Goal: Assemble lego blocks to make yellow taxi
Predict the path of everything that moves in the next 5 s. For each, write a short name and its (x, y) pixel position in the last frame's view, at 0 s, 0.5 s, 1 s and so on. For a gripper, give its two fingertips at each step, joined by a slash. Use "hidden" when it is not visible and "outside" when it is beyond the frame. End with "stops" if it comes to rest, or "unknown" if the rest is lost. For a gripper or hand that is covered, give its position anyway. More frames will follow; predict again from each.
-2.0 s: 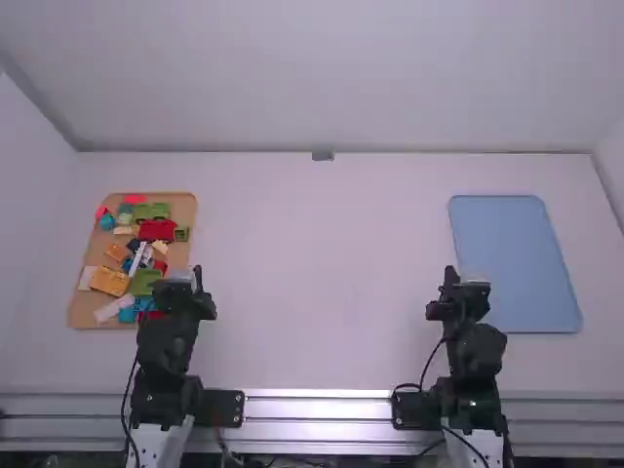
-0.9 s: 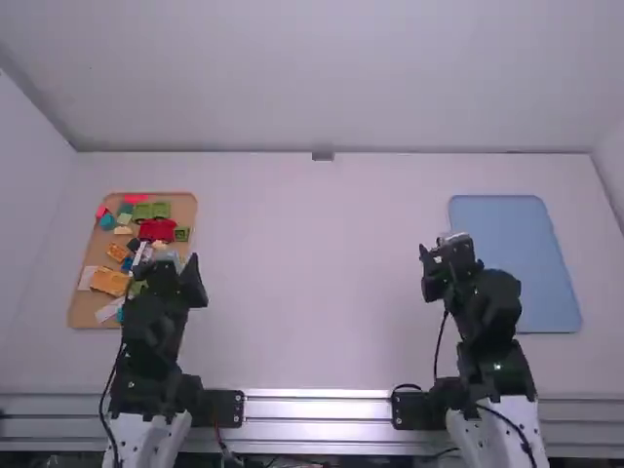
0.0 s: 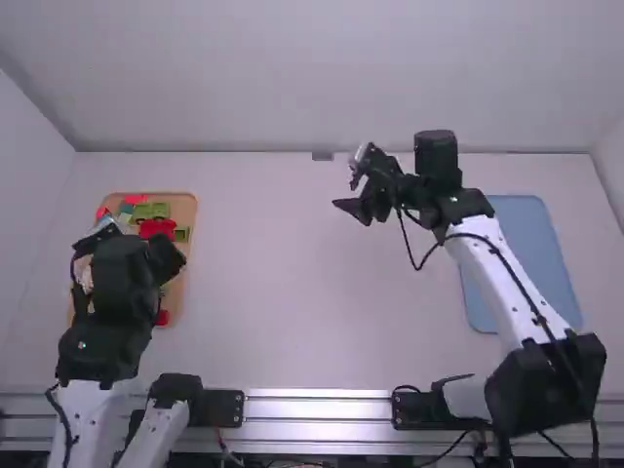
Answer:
yellow lego car base with wheels: hidden (109, 282) (109, 282) (109, 282) (109, 282) (109, 282) (109, 277) (132, 249) (261, 224) (311, 281) (316, 291)
robot's left gripper: (129, 262)/(164, 237) (64, 281)/(99, 235) (54, 288)/(82, 247) (90, 293)/(112, 260) (103, 303)/(124, 270) (108, 302)/(124, 275) (110, 298)/(122, 278) (103, 259)/(121, 241) (246, 235)/(265, 246) (302, 274)/(306, 294) (305, 283)/(307, 304)
robot's right gripper: (333, 202)/(349, 168) (310, 198)/(321, 158) (311, 196)/(322, 155) (310, 196)/(321, 156) (307, 197)/(317, 156) (305, 198)/(314, 157) (305, 199)/(314, 158) (305, 201)/(315, 160) (324, 193)/(334, 154) (339, 189)/(348, 151) (339, 189)/(347, 151)

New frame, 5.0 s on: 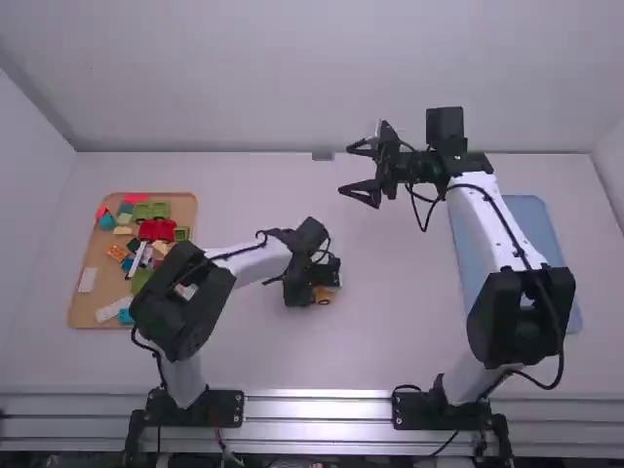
robot's left gripper: (305, 283)/(307, 304) (297, 243)/(310, 279) (226, 197)/(267, 215) (109, 227)/(157, 202) (106, 242)/(141, 210) (158, 239)/(168, 229) (157, 249)/(171, 236) (156, 251)/(168, 240) (158, 254)/(169, 244) stops
robot's right gripper: (339, 189)/(347, 151) (336, 189)/(343, 150) (338, 188)/(344, 148) (318, 196)/(321, 154) (314, 196)/(320, 154) (317, 193)/(325, 152) stops

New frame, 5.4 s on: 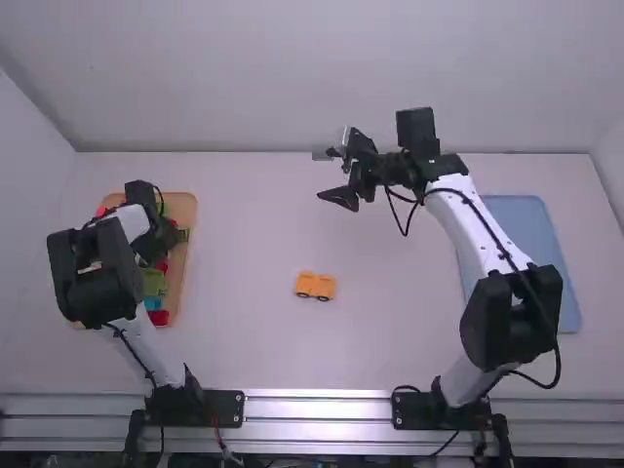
small yellow lego block: hidden (146, 245) hidden hidden hidden hidden hidden hidden (294, 212) stops
robot's left gripper: (161, 252)/(167, 247) (159, 246)/(165, 242) (212, 189)/(221, 189) (266, 202)/(274, 206) (279, 210)/(285, 215) (285, 209)/(292, 214) (284, 208)/(291, 213) (272, 209)/(304, 232) (282, 203)/(293, 235) (292, 215)/(296, 241) (293, 218)/(296, 233)
robot's right gripper: (319, 195)/(327, 154) (317, 191)/(325, 150) (292, 174)/(308, 144) (295, 193)/(302, 180) (278, 209)/(286, 202) (282, 211)/(288, 207) (282, 210)/(287, 207) (291, 206)/(295, 203) (296, 214)/(296, 205) (294, 221)/(293, 211) (291, 223)/(290, 213)

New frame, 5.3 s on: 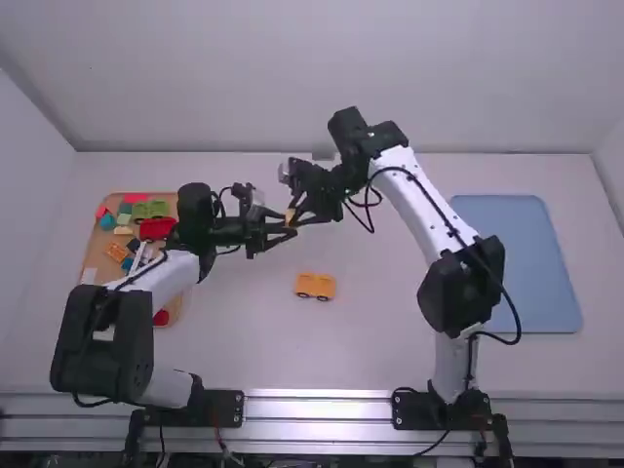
small yellow lego block: (291, 216) (287, 201) (284, 185) (284, 179) (299, 169) (337, 183) (365, 251) (365, 289) (365, 287) stops
robot's left gripper: (294, 222)/(296, 229) (292, 201)/(294, 212) (289, 190)/(291, 201) (289, 182)/(291, 193) (286, 173)/(295, 208) (262, 193)/(288, 206) (238, 191)/(271, 200) (221, 184)/(259, 194) stops
robot's right gripper: (291, 222)/(290, 212) (286, 210)/(284, 190) (285, 193)/(282, 173) (283, 190)/(280, 176) (284, 171)/(283, 161) (347, 173)/(356, 168) (355, 245)/(363, 240) (356, 288)/(359, 278) (360, 284)/(363, 273) (352, 298)/(361, 265) (348, 224)/(368, 185)

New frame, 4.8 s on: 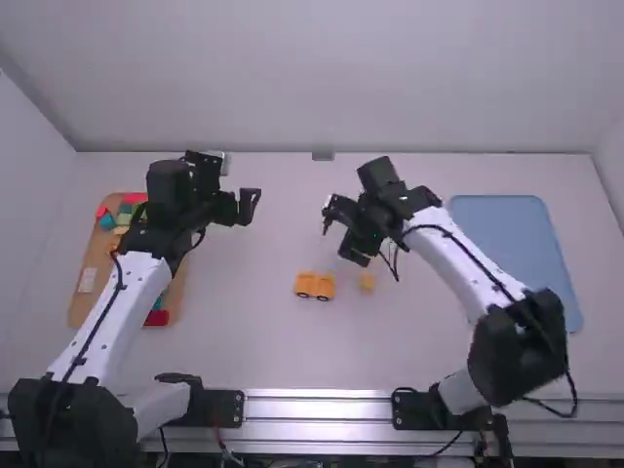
small yellow lego block: (367, 283) (367, 283) (367, 283) (367, 283) (367, 283) (364, 281) (349, 276) (335, 277) (329, 280) stops
robot's left gripper: (220, 185)/(258, 193) (238, 190)/(272, 212) (289, 223)/(295, 263) (310, 245)/(306, 284) (311, 238)/(309, 277) (309, 249)/(308, 287) (311, 265)/(310, 301) (315, 275)/(315, 295) stops
robot's right gripper: (341, 256)/(355, 219) (361, 227)/(385, 193) (362, 265)/(376, 230) (359, 287)/(371, 258) (364, 289)/(368, 277) (364, 289)/(368, 280) (350, 282)/(352, 272) (338, 284)/(339, 274) (333, 288)/(334, 277) stops

